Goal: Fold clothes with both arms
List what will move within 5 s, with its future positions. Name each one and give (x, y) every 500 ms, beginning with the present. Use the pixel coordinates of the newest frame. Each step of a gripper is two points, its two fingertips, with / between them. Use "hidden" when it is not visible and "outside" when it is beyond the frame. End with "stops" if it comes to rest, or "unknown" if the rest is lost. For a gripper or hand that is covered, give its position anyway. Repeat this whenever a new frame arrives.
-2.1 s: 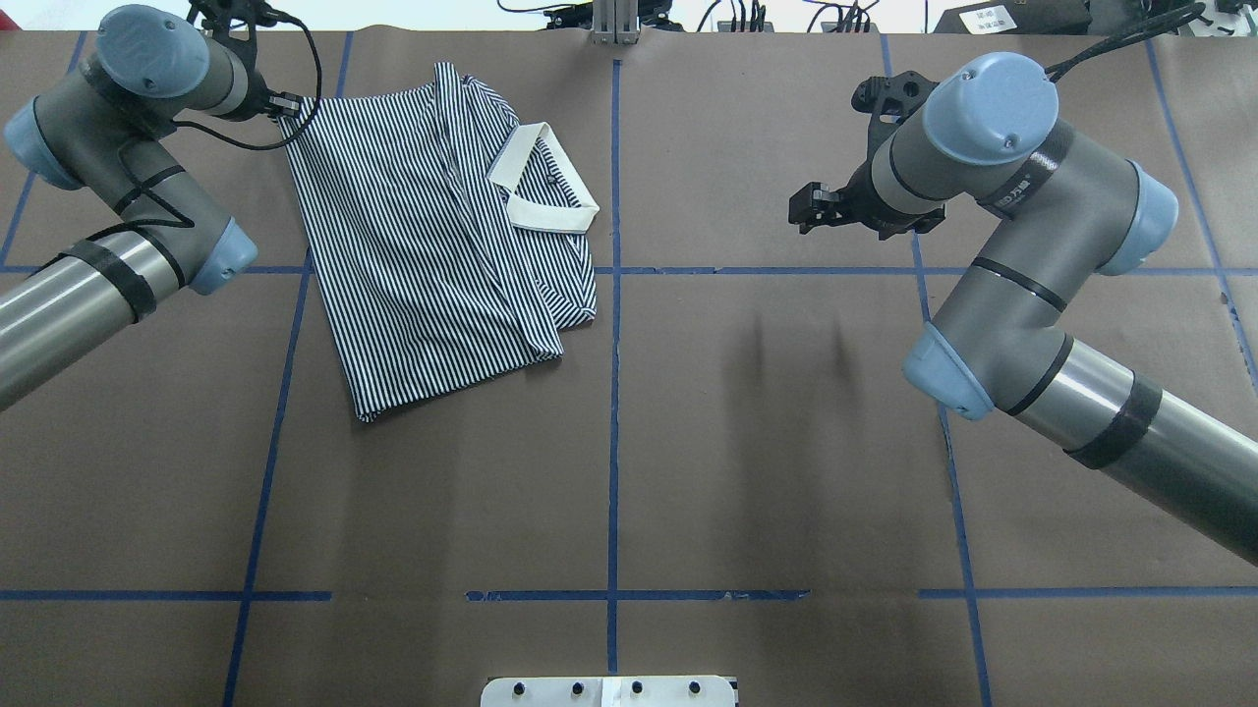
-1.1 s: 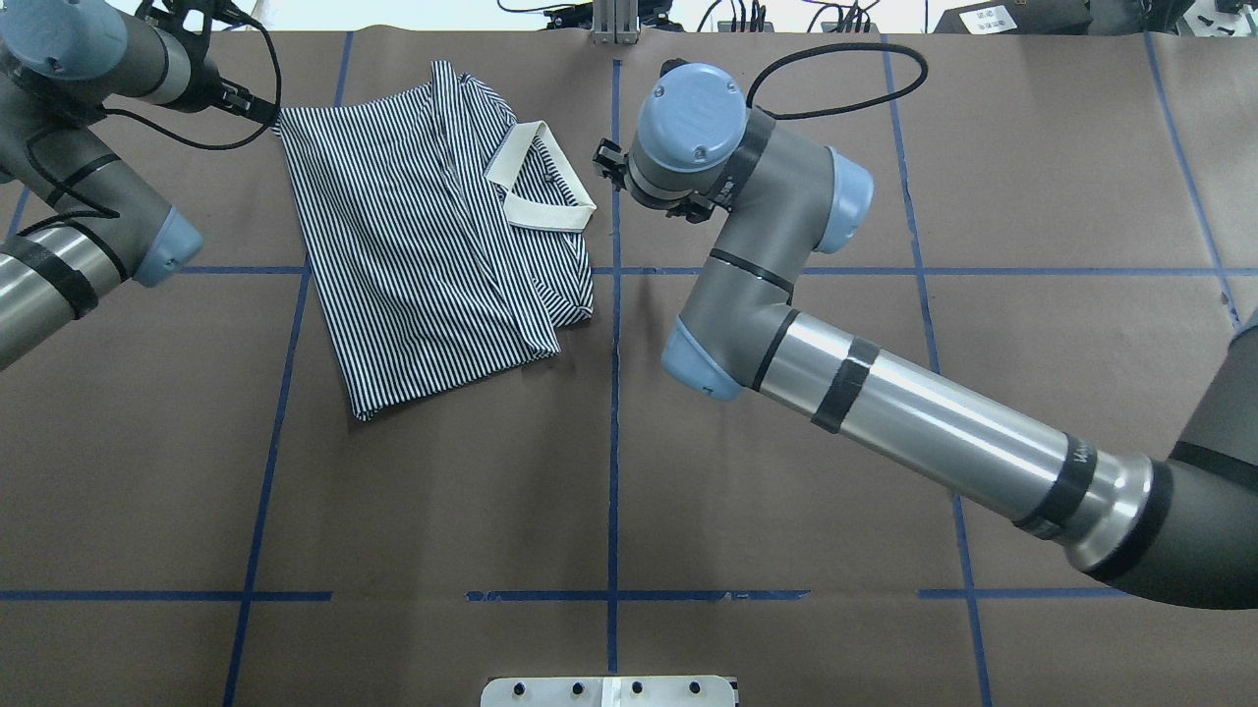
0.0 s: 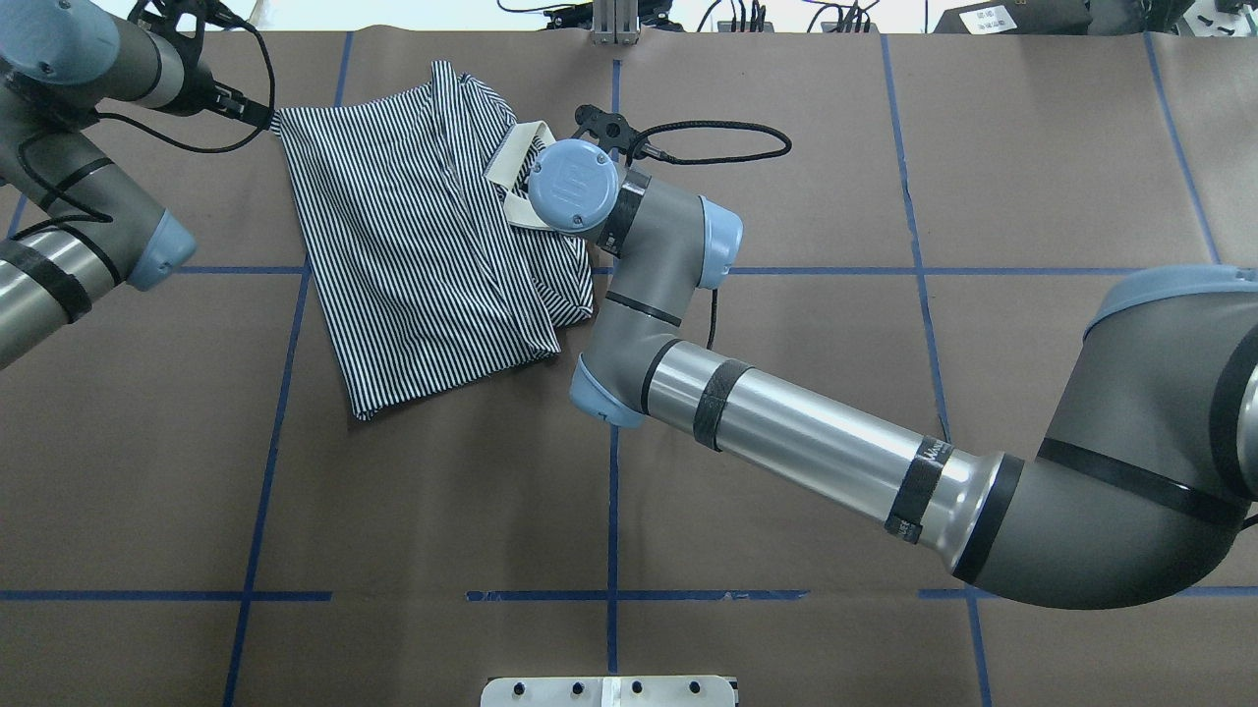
striped shirt with white collar: (434, 242) (434, 242) (456, 247) (515, 265) (562, 280) (578, 287) (595, 293) stops
robot's left gripper: (202, 87)/(266, 117) (201, 86)/(265, 117) (203, 84)/(267, 114) (209, 82)/(273, 112) (217, 82)/(280, 113) (219, 83)/(283, 115) (221, 93)/(284, 124) (228, 99)/(289, 130) stops
robot's right gripper: (558, 204)/(593, 224) (572, 214)/(577, 217) (577, 211)/(581, 213) (661, 252)/(665, 254) (732, 304)/(736, 307) (745, 313)/(763, 321) (749, 335)/(820, 349) (681, 392)/(753, 389) (651, 443)/(708, 425) (652, 454)/(684, 440) (660, 445)/(663, 444)

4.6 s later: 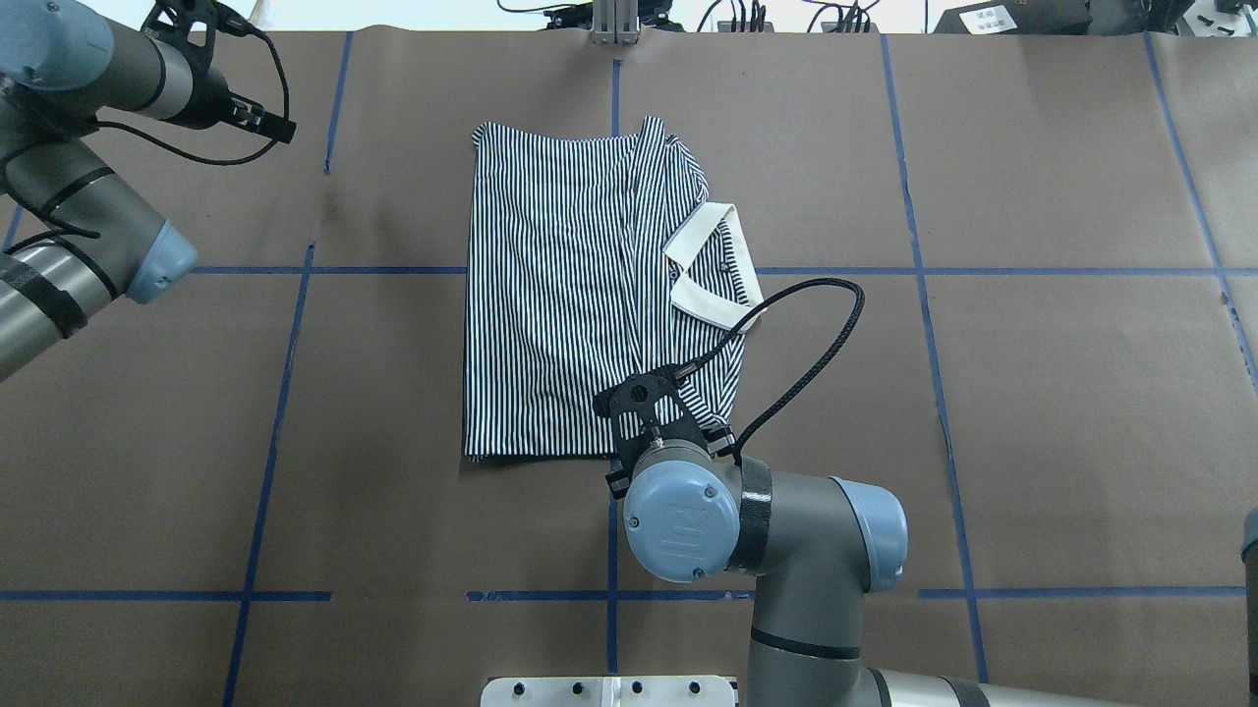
robot's right gripper: (654, 452)/(680, 441) (660, 444)/(661, 443) (647, 411)/(648, 410) (682, 394)/(683, 394) (720, 467)/(720, 467) (701, 465)/(742, 465) (663, 387)/(740, 386) (664, 397)/(719, 391) (687, 401)/(711, 398) (709, 393)/(710, 393) (738, 394)/(741, 394)

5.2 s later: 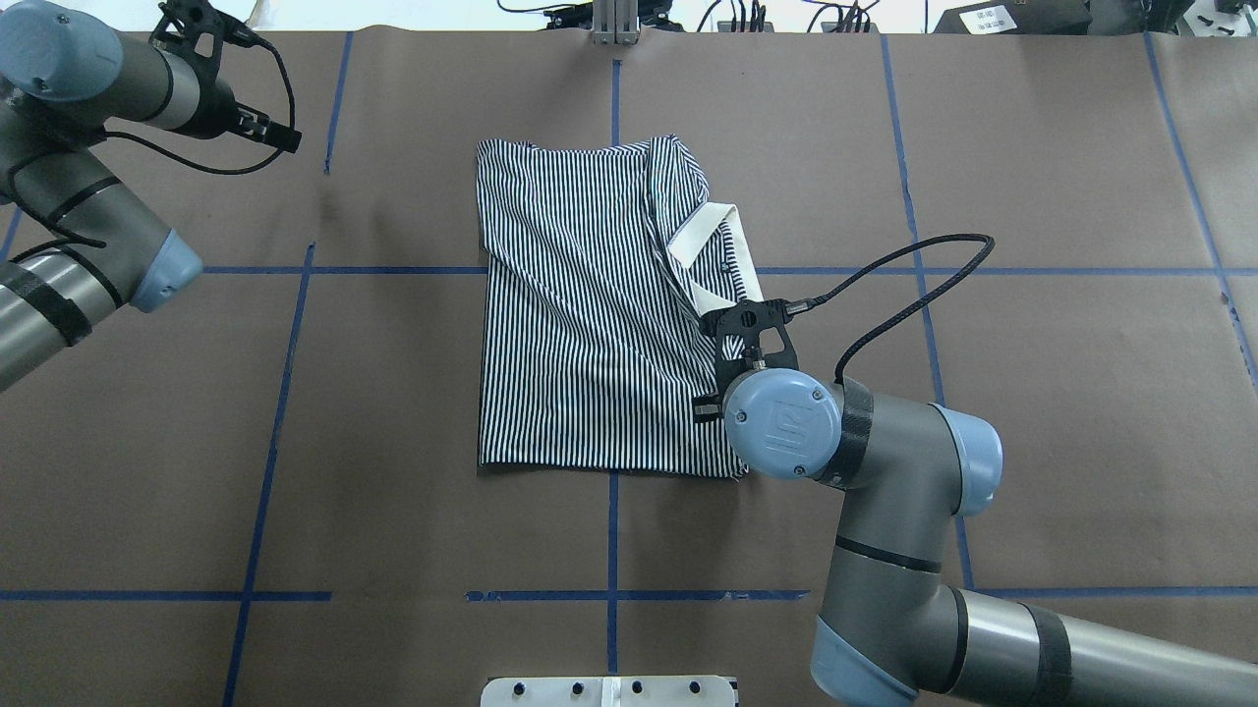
robot's right gripper: (740, 396)/(748, 395) (703, 368)/(766, 360) (653, 301)/(712, 295) (650, 272)/(681, 267) (657, 276)/(684, 270) (666, 267)/(667, 267) (653, 233)/(653, 233) (692, 239)/(694, 239) (694, 250)/(736, 248) (679, 223)/(747, 219) (641, 203)/(709, 199)

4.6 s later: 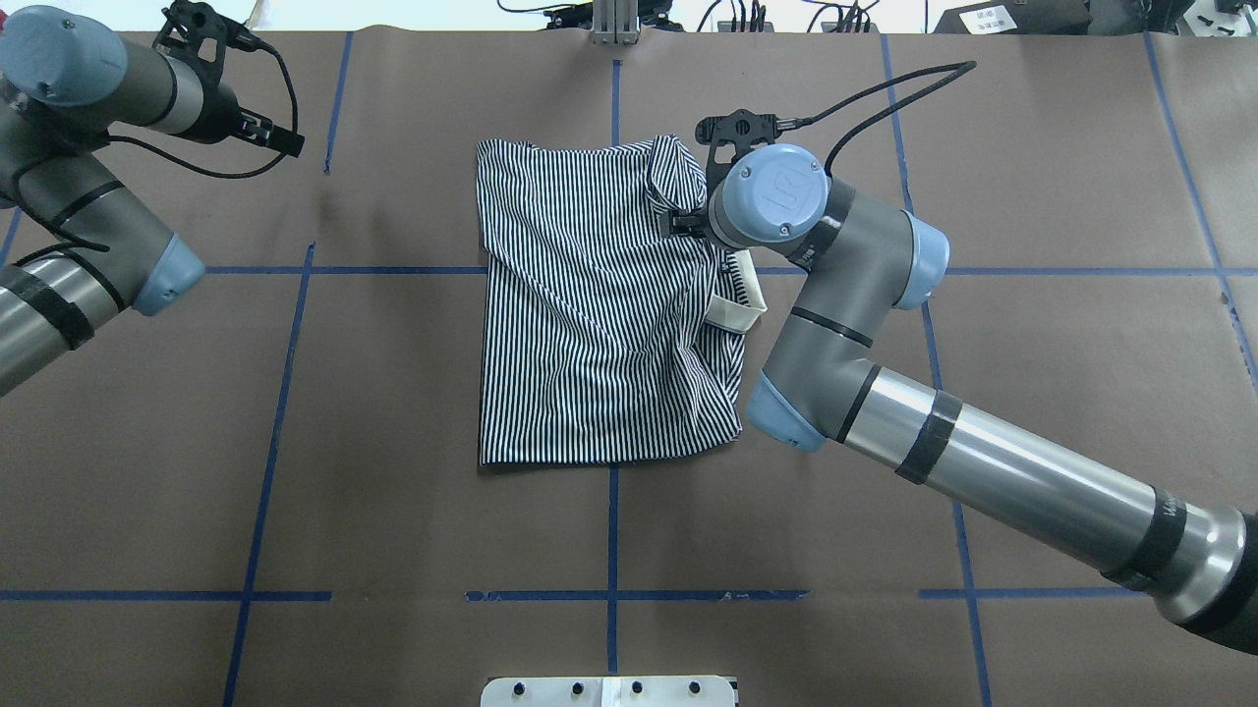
robot's left gripper: (239, 120)/(299, 147) (239, 120)/(299, 147) (242, 124)/(303, 149) (243, 124)/(303, 150) (246, 122)/(307, 148) (263, 146)/(323, 164) (355, 230)/(415, 234) (429, 335)/(490, 327) (488, 417)/(519, 402) (482, 438)/(513, 423) (474, 441)/(505, 427)
robot's right gripper: (673, 217)/(741, 214) (638, 204)/(705, 200) (645, 223)/(710, 215) (666, 221)/(729, 210) (737, 180)/(802, 166) (744, 161)/(815, 151) (725, 238)/(801, 243) (682, 310)/(753, 339) (672, 329)/(738, 364) stops

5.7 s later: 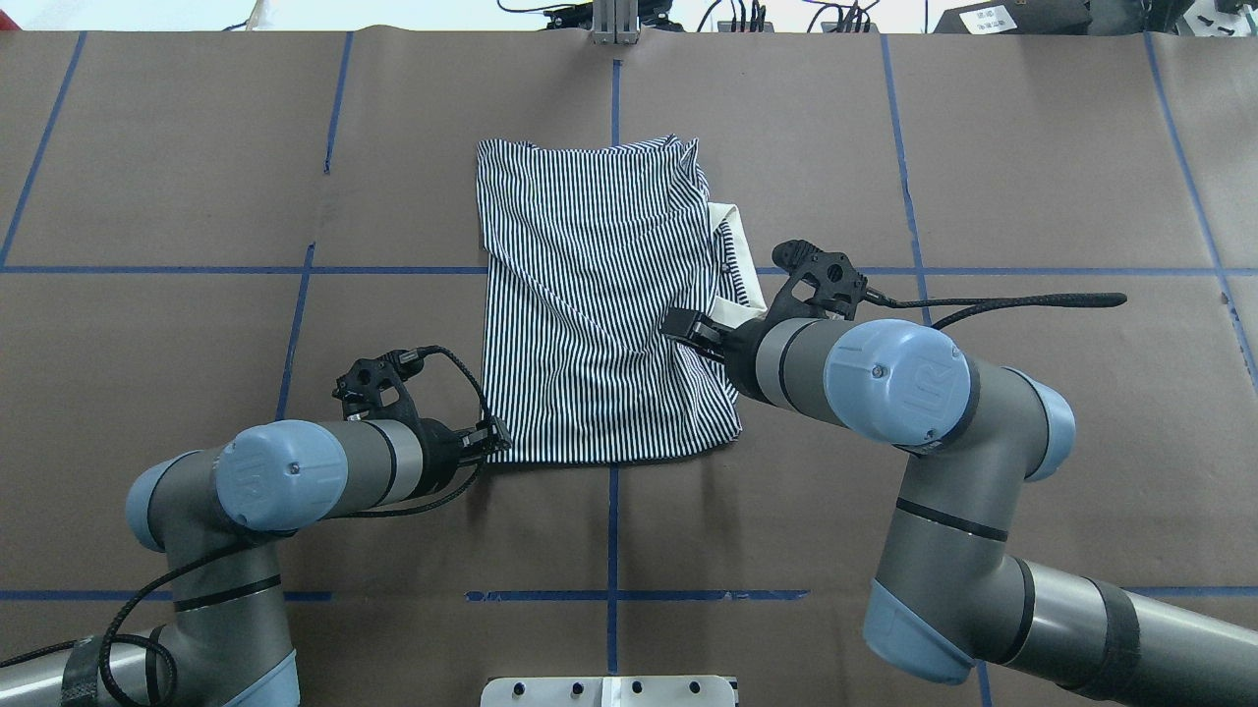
striped shirt with white collar: (607, 304) (607, 304) (607, 304) (607, 304) (607, 304) (607, 304) (607, 304) (607, 304) (606, 336) (604, 369) (596, 367)
robot's left gripper: (475, 452)/(506, 438) (481, 459)/(512, 446) (497, 457)/(502, 455) (505, 456)/(506, 455) (506, 456)/(508, 455) (506, 456)/(508, 456) (506, 456)/(508, 456) (508, 456)/(509, 456) (516, 463)/(517, 462) (490, 500)/(492, 500) (477, 428)/(479, 428)
robot's right gripper: (674, 331)/(740, 365) (675, 332)/(742, 366) (675, 336)/(742, 369) (677, 375)/(739, 404) (680, 389)/(734, 414) (682, 395)/(734, 419) (684, 401)/(725, 420) (700, 408)/(705, 410) (697, 403)/(703, 406) (718, 419)/(725, 422) (693, 379)/(699, 382)

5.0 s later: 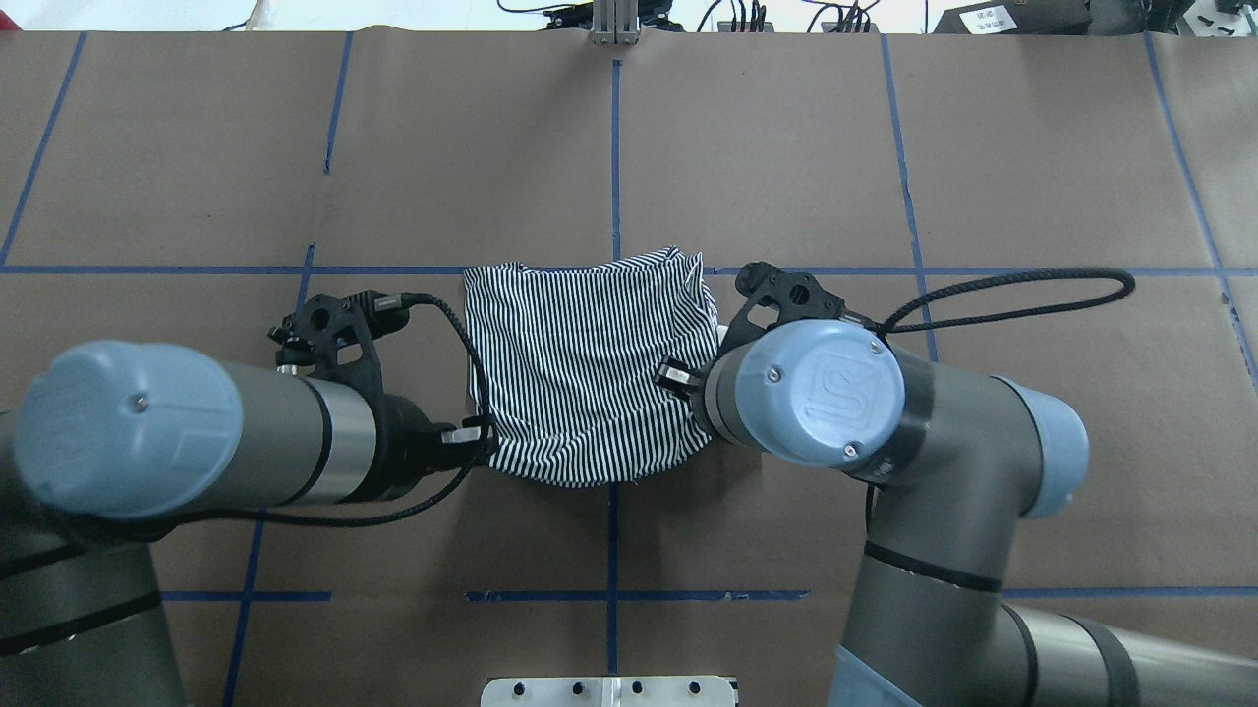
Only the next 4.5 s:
striped shirt with white collar: (596, 367) (605, 357) (604, 346) (603, 341) (603, 338) (603, 338) (603, 338) (603, 338) (603, 326) (603, 325)
robot's left gripper: (477, 425)/(479, 425) (465, 307)/(467, 307) (475, 269)/(477, 268) (468, 272)/(470, 272) (417, 238)/(464, 243) (384, 225)/(454, 235) stops
robot's right gripper: (692, 377)/(698, 380) (665, 289)/(670, 291) (660, 266)/(665, 269) (666, 268)/(671, 270) (642, 243)/(689, 259) (604, 263)/(674, 281) (598, 310)/(669, 312) (609, 305)/(677, 306) (633, 238)/(699, 241) (672, 174)/(739, 178)

